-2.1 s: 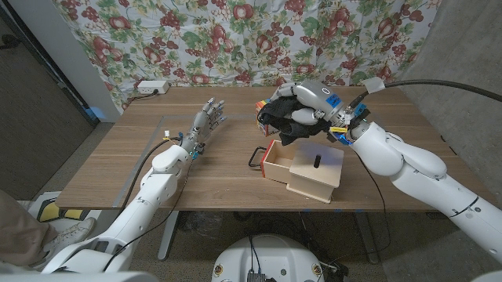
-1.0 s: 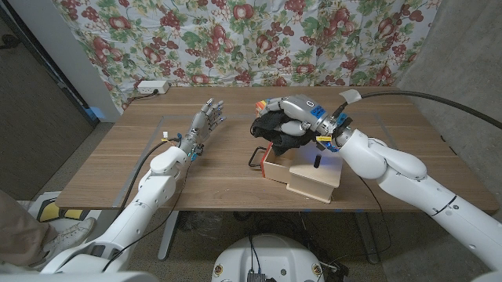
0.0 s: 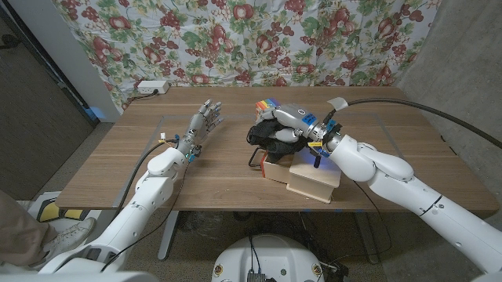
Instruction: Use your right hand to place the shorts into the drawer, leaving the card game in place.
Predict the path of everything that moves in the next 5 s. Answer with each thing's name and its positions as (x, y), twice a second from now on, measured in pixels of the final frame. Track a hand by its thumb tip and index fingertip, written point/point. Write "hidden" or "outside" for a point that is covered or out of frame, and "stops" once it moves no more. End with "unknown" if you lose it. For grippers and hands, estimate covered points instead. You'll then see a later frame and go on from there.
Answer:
black shorts: (275, 139) (273, 143) (273, 145) (273, 146) (273, 146) (273, 146) (272, 147) (270, 148) (271, 148) (274, 148) (275, 149)
right robot hand: (268, 136)/(255, 123) (266, 140)/(253, 127) (266, 143)/(253, 129) (266, 143)/(254, 130) (266, 143)/(254, 130) (265, 143)/(253, 131) (263, 144)/(252, 132) (262, 144)/(251, 132) (261, 146)/(252, 132) stops

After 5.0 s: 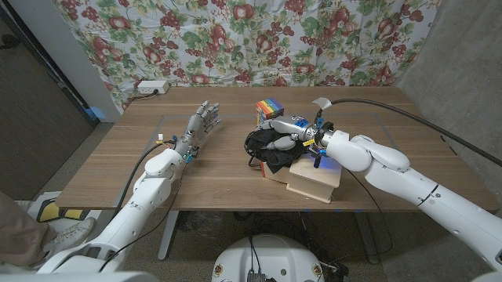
right robot hand: (262, 149)/(253, 132) (262, 151)/(254, 132) (263, 152)/(254, 132) (264, 153)/(255, 132) (266, 154)/(256, 132) (267, 154)/(258, 131) (267, 153)/(257, 131) (267, 150)/(256, 128) (266, 146)/(255, 125) (266, 143)/(254, 122) (266, 137)/(257, 116)

